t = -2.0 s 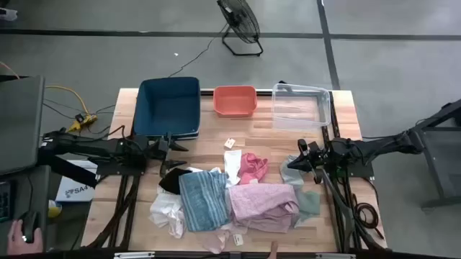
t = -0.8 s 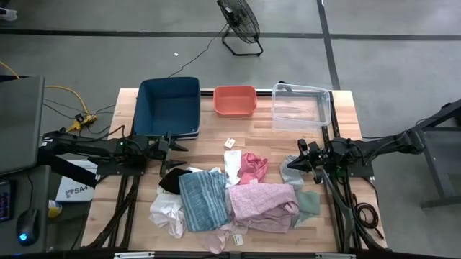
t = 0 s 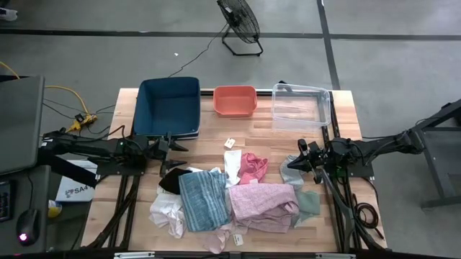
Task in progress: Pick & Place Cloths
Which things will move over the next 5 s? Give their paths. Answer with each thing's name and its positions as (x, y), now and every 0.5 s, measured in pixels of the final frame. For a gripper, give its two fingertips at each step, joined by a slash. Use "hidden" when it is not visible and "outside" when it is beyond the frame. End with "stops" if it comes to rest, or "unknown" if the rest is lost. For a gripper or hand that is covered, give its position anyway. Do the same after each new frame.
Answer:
robot's left gripper: (188, 152)/(187, 163) (188, 152)/(187, 163) (188, 151)/(187, 163) (190, 151)/(187, 163) (195, 156)/(192, 167) (196, 173)/(190, 183) (198, 168)/(192, 182) (205, 162)/(203, 180) (204, 168)/(202, 184) (204, 174)/(202, 190) (205, 182)/(204, 189)

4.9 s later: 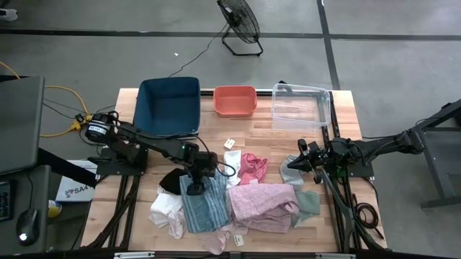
blue striped towel: (205, 201) (205, 200) (202, 184) (196, 137) (187, 96) (182, 97) (178, 101) (174, 104) (174, 109) (171, 114) (169, 115)
robot's left gripper: (205, 181)/(203, 190) (206, 183)/(205, 184) (197, 169)/(197, 170) (193, 132)/(193, 133) (174, 92)/(175, 93) (159, 82)/(160, 83) (163, 84)/(164, 85) (164, 93)/(165, 93) (166, 100)/(167, 100) (161, 104)/(162, 104) (160, 108)/(163, 109)

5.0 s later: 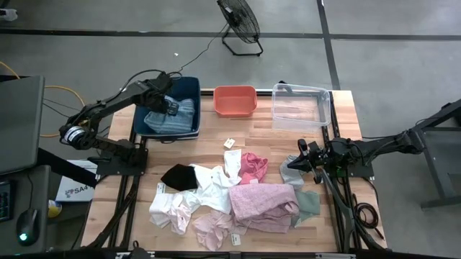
robot's left gripper: (160, 108)/(163, 109) (157, 98)/(166, 101) (179, 101)/(185, 106) (194, 119)/(198, 126) (189, 138)/(193, 146) (192, 149)/(194, 157) stops
robot's right gripper: (288, 166)/(288, 166) (288, 166)/(288, 166) (288, 166)/(288, 166) (289, 170)/(289, 170) (295, 181)/(295, 181) (287, 162)/(287, 162) (289, 170)/(289, 170) (287, 186)/(287, 186) (281, 203)/(281, 203) (279, 201)/(277, 195) (285, 214)/(276, 197)

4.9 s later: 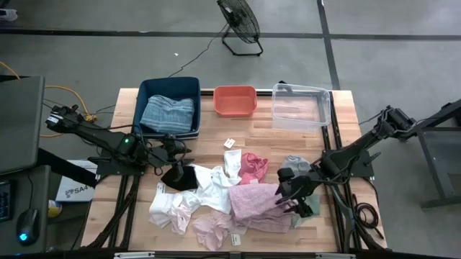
lilac pink towel: (264, 206) (262, 206) (261, 206) (259, 202) (257, 194) (254, 186) (255, 175) (255, 164) (243, 151) (231, 151) (236, 160)
robot's left gripper: (192, 151)/(195, 159) (192, 151)/(195, 159) (192, 151)/(195, 159) (193, 151)/(195, 159) (193, 151)/(195, 159) (194, 151)/(197, 159) (196, 141)/(199, 150) (208, 135)/(213, 147) (232, 137)/(230, 156) (240, 139)/(237, 158) (240, 137)/(238, 156)
robot's right gripper: (285, 213)/(277, 196) (281, 210)/(272, 195) (281, 206)/(274, 193) (280, 204)/(280, 203) (279, 202)/(278, 200) (271, 183)/(271, 181) (267, 154)/(267, 152) (272, 141)/(272, 139) (268, 140)/(268, 138) (251, 148)/(251, 146) (262, 163)/(261, 162)

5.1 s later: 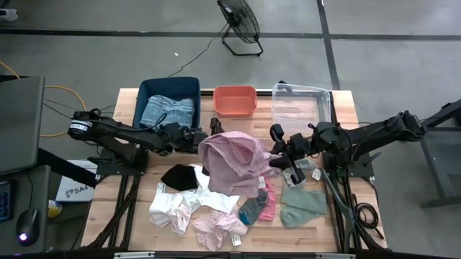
lilac pink towel: (237, 162) (232, 159) (234, 158) (239, 159) (241, 158) (236, 134) (206, 104) (179, 94) (173, 103) (170, 110) (169, 111)
robot's left gripper: (240, 138)/(237, 158) (239, 142)/(235, 164) (241, 141)/(236, 165) (239, 150)/(238, 155) (239, 149)/(239, 151) (231, 121)/(232, 122) (197, 97)/(198, 98) (175, 89)/(176, 90) (167, 97)/(168, 98) (166, 110)/(168, 111) (165, 107)/(173, 113)
robot's right gripper: (261, 162)/(260, 160) (251, 156)/(250, 154) (248, 149)/(248, 148) (248, 149)/(247, 147) (251, 154)/(248, 146) (271, 152)/(267, 140) (271, 153)/(268, 141) (271, 153)/(268, 141) stops

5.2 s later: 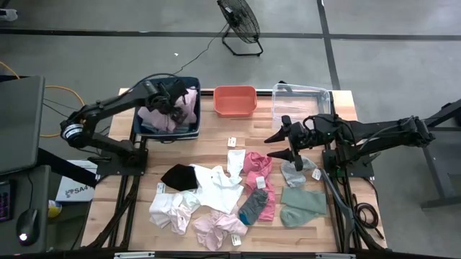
robot's left gripper: (165, 104)/(176, 113) (168, 100)/(179, 107) (174, 106)/(175, 107) (175, 97)/(179, 101) (176, 106)/(177, 107) (178, 115)/(178, 115) (179, 113)/(179, 113) (180, 96)/(180, 96) stops

